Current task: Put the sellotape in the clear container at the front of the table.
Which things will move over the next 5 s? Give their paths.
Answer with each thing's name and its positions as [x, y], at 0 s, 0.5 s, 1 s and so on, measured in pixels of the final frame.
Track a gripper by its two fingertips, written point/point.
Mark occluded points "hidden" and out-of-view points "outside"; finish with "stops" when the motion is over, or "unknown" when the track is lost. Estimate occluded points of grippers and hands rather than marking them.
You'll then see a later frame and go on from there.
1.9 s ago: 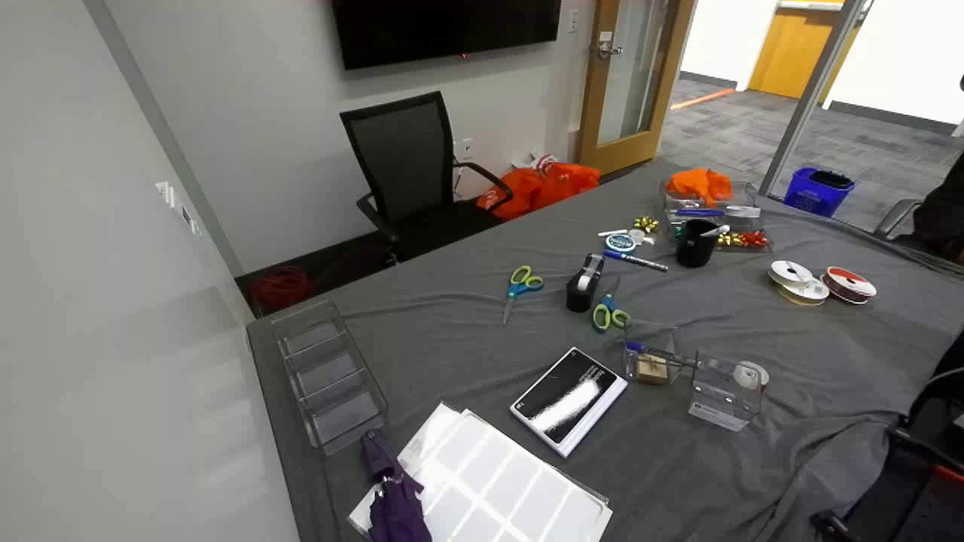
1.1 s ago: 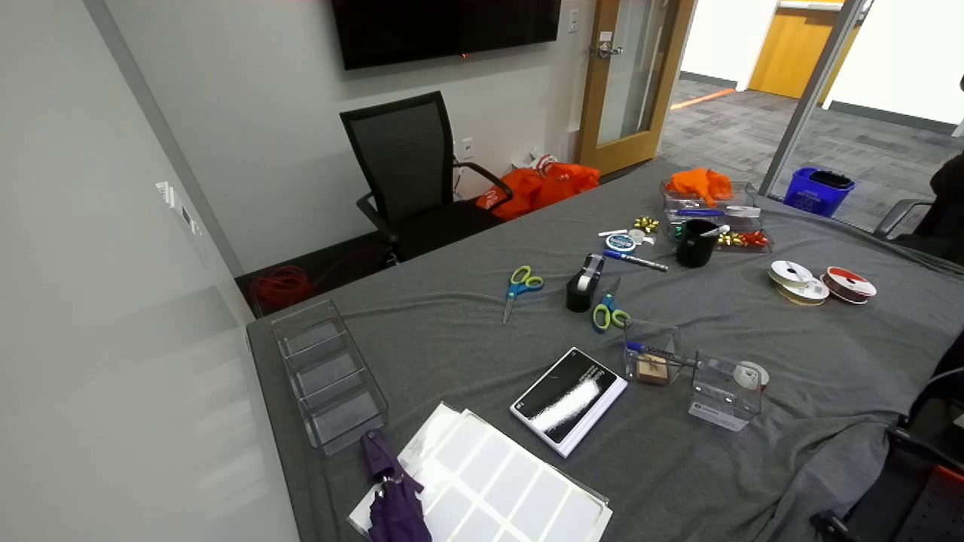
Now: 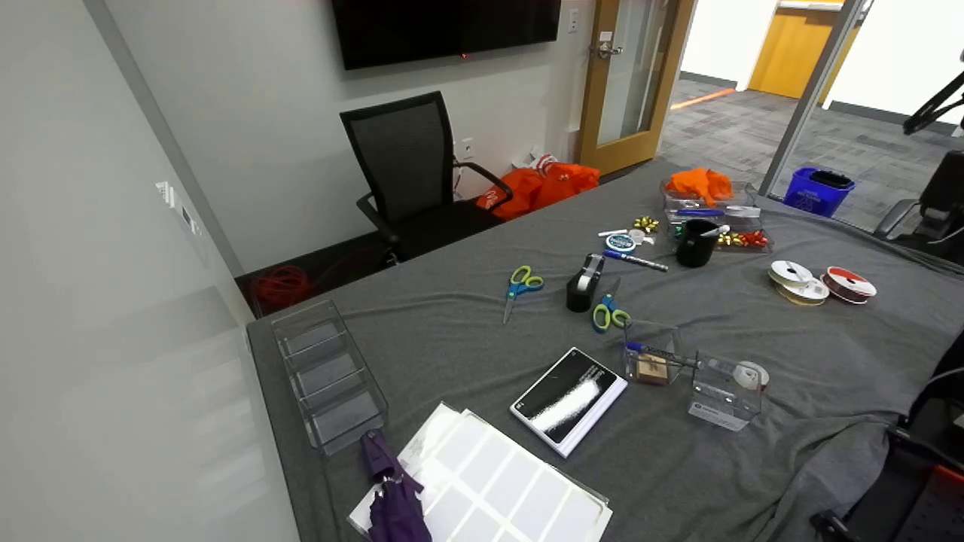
gripper: outside/[931, 232] [908, 245]/[854, 239] [852, 262]/[795, 246] [850, 260]/[793, 244] [823, 303]/[764, 286] [805, 351]/[750, 334] [791, 373]/[739, 353] [777, 378]/[728, 357] [762, 378]/[732, 365] [753, 370]/[750, 369] [780, 366]/[760, 359]

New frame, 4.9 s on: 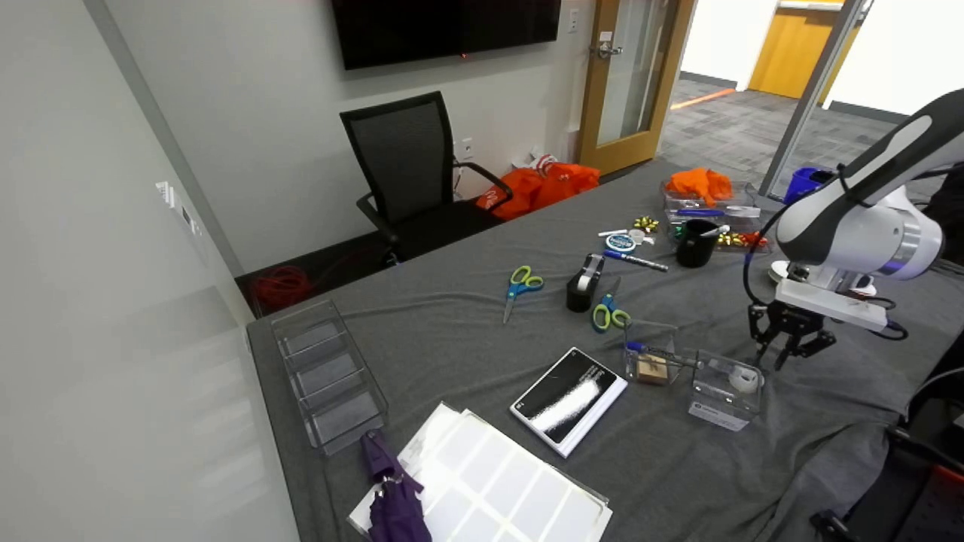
roll of sellotape: [744, 379] [744, 379] [744, 379] [744, 379] [744, 379] [741, 379] [742, 378] [764, 372] [759, 377] stops
gripper: [777, 366]/[760, 360] [793, 366]/[749, 350] [785, 373]/[734, 352] [784, 377]/[733, 356] [778, 382]/[728, 360] [760, 380]/[730, 366] [761, 379]/[732, 365] [783, 373]/[752, 360] [800, 359]/[767, 345] [804, 348]/[773, 334] [816, 345]/[763, 320]

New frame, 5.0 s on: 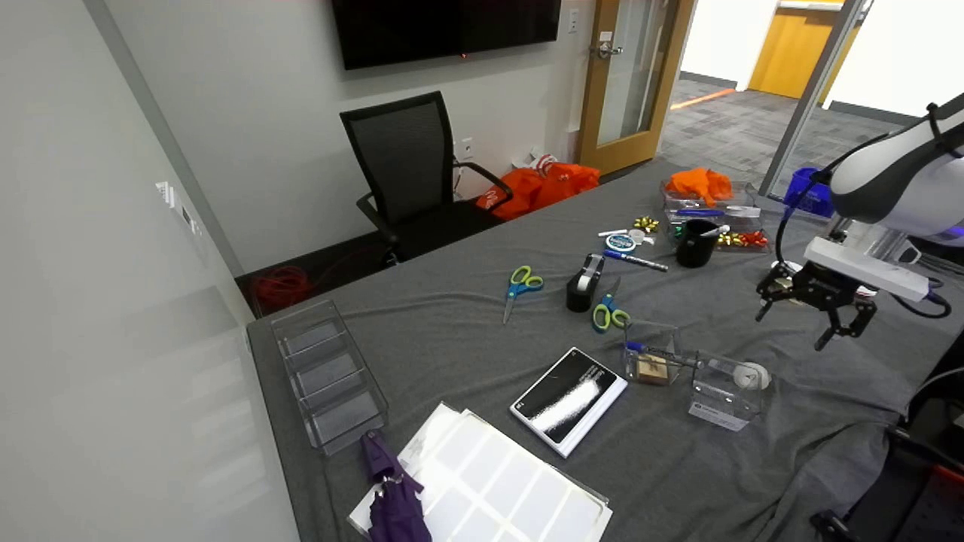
roll of sellotape: [752, 376] [752, 376] [752, 376] [752, 376] [752, 376] [751, 376] [748, 372] [754, 354] [750, 341] [741, 349] [732, 365]
gripper: [816, 345]/[763, 320] [809, 354]/[756, 327] [799, 356]/[752, 325] [778, 361]/[746, 324] [776, 380]/[748, 343] [760, 384]/[746, 360] [750, 378]/[745, 368] [760, 361]/[755, 353] [757, 341]/[751, 333] [745, 352]/[739, 344] [734, 369]/[729, 360]

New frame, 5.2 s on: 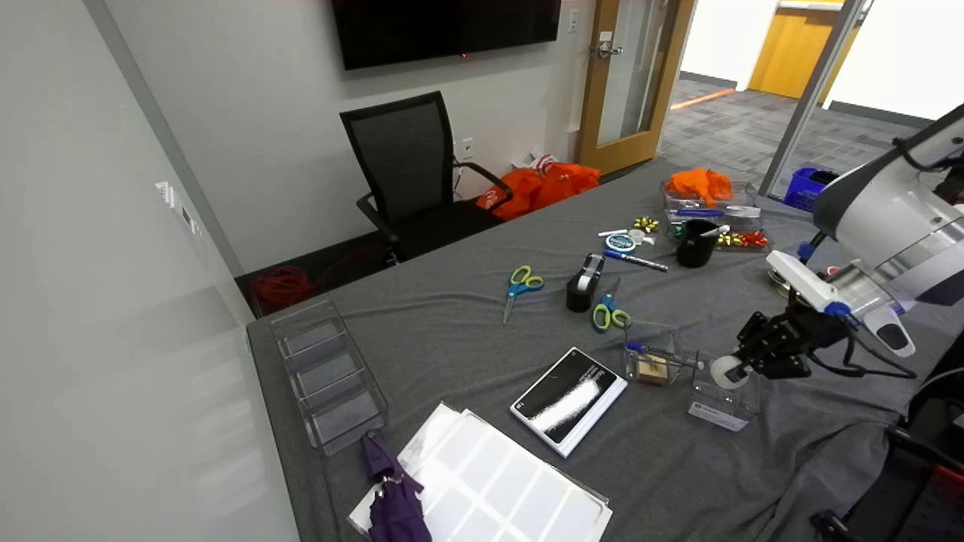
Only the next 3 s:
clear plastic container with white label: [726, 391] [725, 385] [725, 379] [724, 373] [722, 370] [719, 374] [715, 379]
gripper: [734, 378]/[729, 369] [729, 390]/[725, 381] [718, 388]/[711, 364] [719, 387]/[710, 357] [729, 391]/[716, 352] [724, 386]/[718, 364] [718, 375]/[717, 374]

